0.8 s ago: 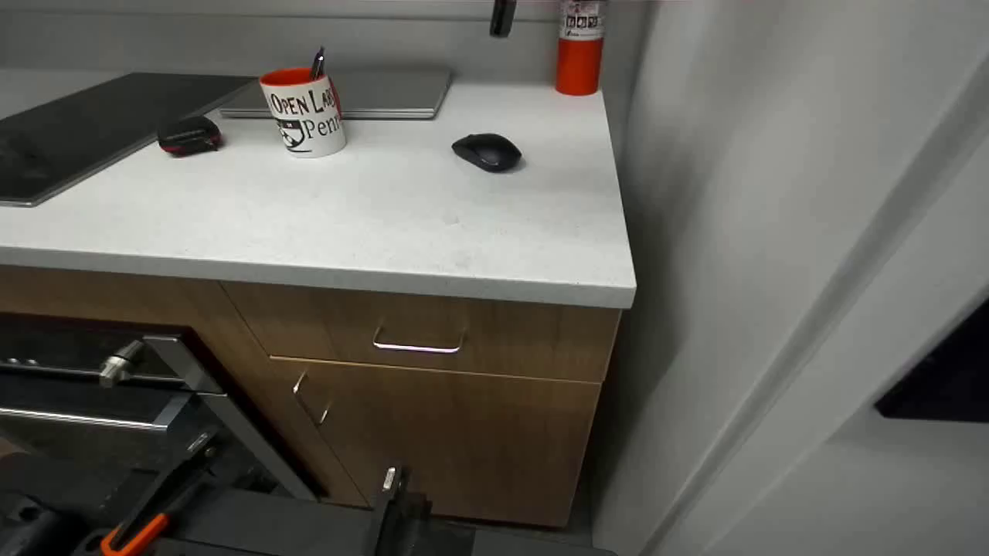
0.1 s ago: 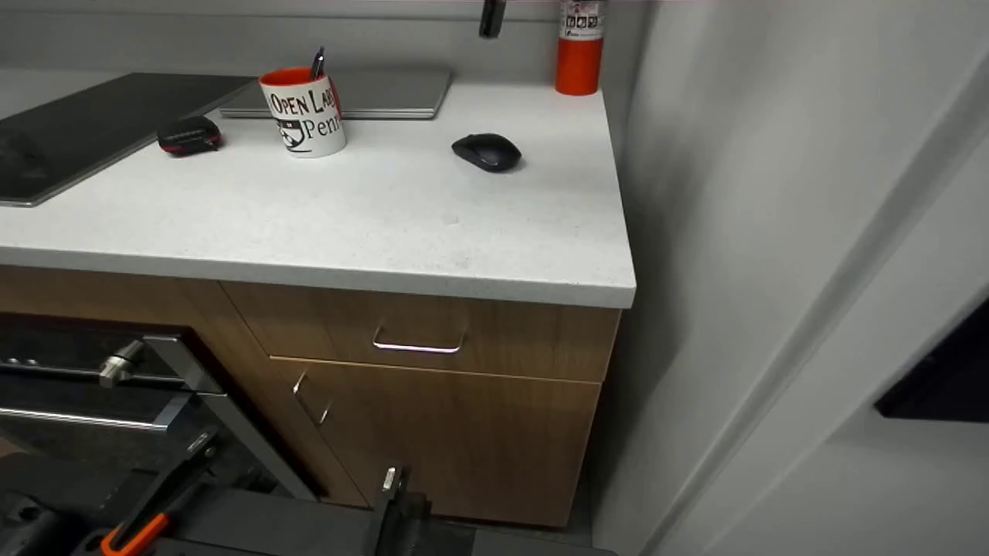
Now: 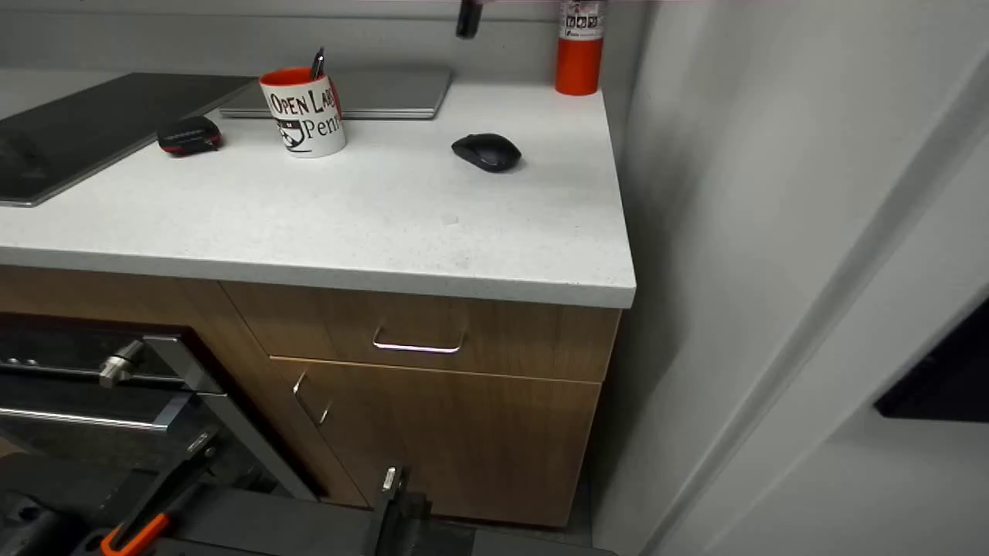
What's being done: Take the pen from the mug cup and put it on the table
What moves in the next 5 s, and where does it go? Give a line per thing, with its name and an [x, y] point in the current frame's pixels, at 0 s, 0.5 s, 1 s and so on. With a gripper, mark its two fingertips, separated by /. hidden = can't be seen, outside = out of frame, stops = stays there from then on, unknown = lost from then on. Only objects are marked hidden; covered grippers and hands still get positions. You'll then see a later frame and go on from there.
black pen: [311, 97] [311, 97] [311, 97] [311, 97] [311, 97] [311, 97] [311, 97] [311, 97] [311, 97] [305, 92] [311, 53]
gripper: [466, 35]/outside [358, 30]/outside [352, 35]/outside [357, 39]/outside [333, 64]/[269, 17] [328, 46]/outside [334, 48]/[271, 4] [340, 68]/[280, 28] [329, 64]/[300, 46] [325, 51]/[318, 47] [336, 14]/[329, 9]

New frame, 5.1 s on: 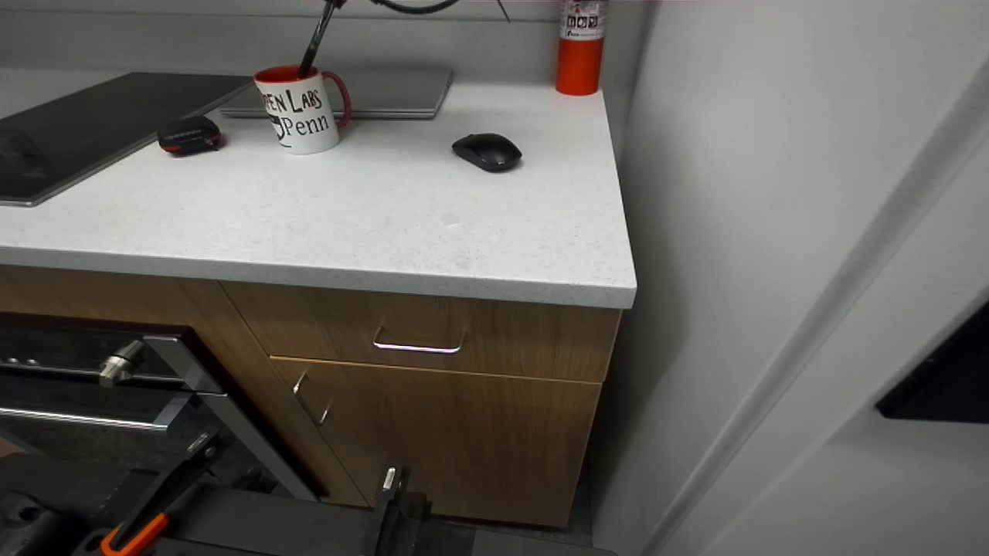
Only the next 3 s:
black pen: [312, 48] [356, 5] [388, 85] [397, 133] [401, 140] [399, 151] [399, 151]
gripper: [338, 1]/outside outside [420, 48]/[414, 44] [431, 104]/[425, 101] [437, 117]/[432, 114] [445, 108]/[419, 91] [455, 89]/[407, 57]

